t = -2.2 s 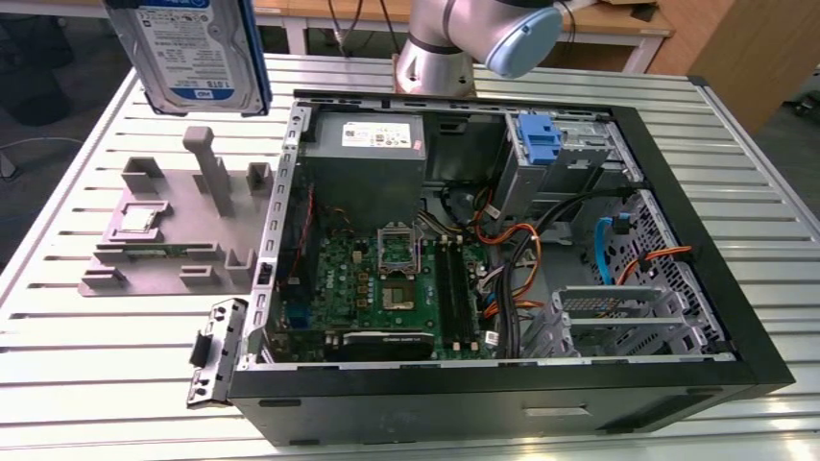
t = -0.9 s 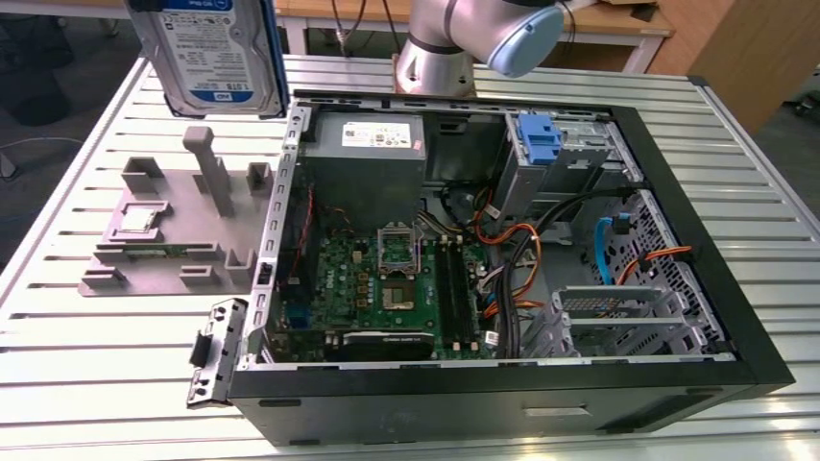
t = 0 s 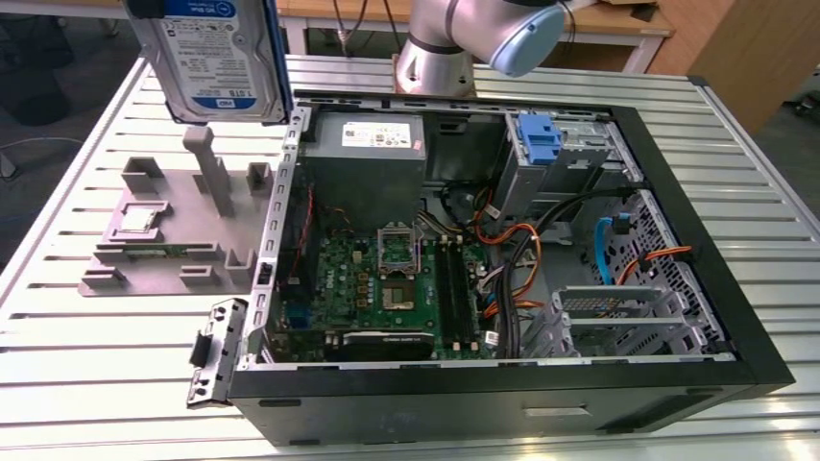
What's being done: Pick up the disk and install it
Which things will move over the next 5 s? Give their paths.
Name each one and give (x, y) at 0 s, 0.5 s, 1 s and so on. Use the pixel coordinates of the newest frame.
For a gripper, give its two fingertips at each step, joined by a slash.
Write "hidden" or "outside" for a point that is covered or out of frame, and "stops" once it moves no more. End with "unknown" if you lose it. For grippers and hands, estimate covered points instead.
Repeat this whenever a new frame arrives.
hard disk in blue caddy: (209, 49) (209, 53) (211, 56) (215, 58) (230, 59) (245, 60) (261, 61) (280, 62) (295, 63) (310, 64) (321, 64)
gripper: (156, 16)/outside (155, 20)/(166, 3) (155, 24)/(165, 6) (164, 25)/(174, 8) (181, 26)/(190, 9) (198, 28)/(206, 10) (215, 29)/(223, 11) (233, 30)/(240, 12) (250, 31)/(255, 13) (267, 32)/(272, 14) (282, 33)/(286, 15)

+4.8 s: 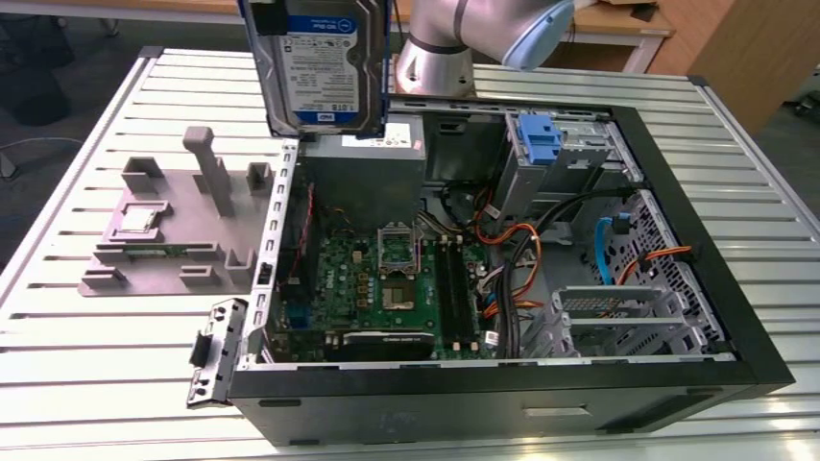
hard disk in blue caddy: (319, 64) (325, 64) (331, 65) (337, 65) (340, 67) (344, 68) (352, 69) (376, 70) (394, 71) (406, 72) (416, 73)
gripper: (276, 33)/(281, 15) (290, 33)/(294, 16) (297, 34)/(300, 16) (297, 34)/(301, 16) (298, 35)/(302, 18) (300, 37)/(304, 19) (311, 38)/(314, 20) (337, 40)/(339, 22) (358, 41)/(359, 23) (371, 41)/(371, 24) (379, 42)/(380, 24)

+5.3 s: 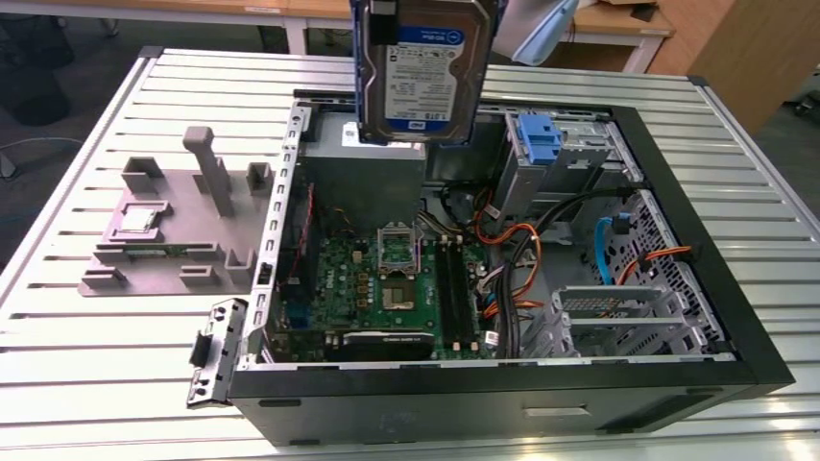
hard disk in blue caddy: (422, 73) (433, 74) (441, 74) (449, 76) (457, 78) (463, 80) (469, 83) (473, 85) (475, 86) (477, 88) (479, 92)
gripper: (386, 42)/(386, 25) (397, 43)/(397, 25) (407, 44)/(406, 26) (416, 45)/(415, 27) (423, 49)/(422, 30) (430, 51)/(429, 33) (438, 53)/(436, 35) (442, 55)/(441, 37) (443, 56)/(441, 37) (444, 58)/(442, 39) (446, 62)/(444, 43)

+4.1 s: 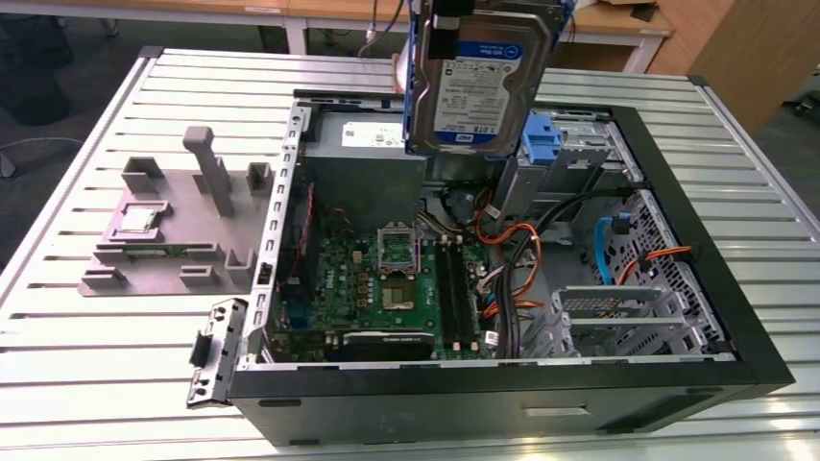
hard disk in blue caddy: (475, 86) (477, 89) (479, 93) (481, 96) (483, 99) (483, 99) (483, 100) (484, 101) (486, 106) (488, 111) (489, 116)
gripper: (443, 56)/(441, 38) (444, 59)/(443, 40) (446, 63)/(445, 44) (450, 68)/(448, 48) (451, 69)/(449, 50) (451, 69)/(449, 50) (451, 70)/(449, 50) (451, 71)/(449, 51) (452, 74)/(449, 54) (453, 82)/(451, 61) (455, 88)/(452, 67)

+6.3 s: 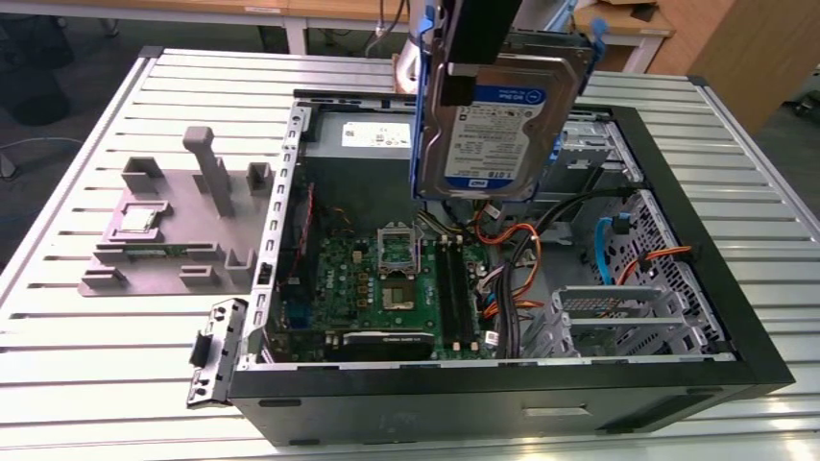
hard disk in blue caddy: (493, 129) (495, 134) (497, 138) (499, 145) (501, 151) (503, 158) (506, 161) (511, 161) (516, 166) (521, 171) (526, 183)
gripper: (457, 101)/(454, 78) (458, 105)/(455, 82) (459, 110)/(456, 86) (460, 116)/(457, 92) (462, 123)/(458, 98) (463, 129)/(459, 104) (464, 132)/(460, 106) (471, 133)/(467, 107) (478, 134)/(474, 108) (481, 144)/(476, 117) (484, 158)/(479, 130)

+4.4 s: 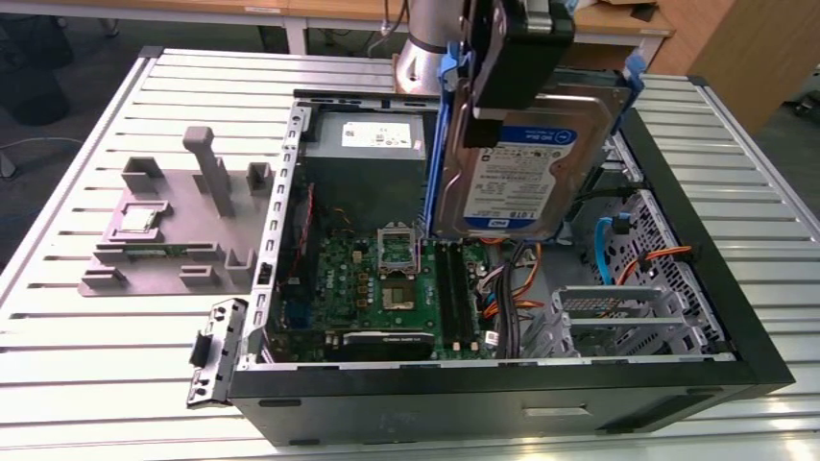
hard disk in blue caddy: (520, 169) (525, 181) (530, 189) (537, 194) (544, 195) (551, 199) (558, 205) (565, 211) (572, 217) (579, 221) (584, 225)
gripper: (480, 141)/(476, 115) (483, 155)/(478, 127) (488, 164)/(483, 135) (497, 167)/(491, 138) (505, 170)/(498, 141) (514, 172)/(507, 143) (523, 176)/(516, 147) (530, 184)/(522, 154) (536, 193)/(528, 162) (540, 197)/(531, 167) (550, 202)/(540, 172)

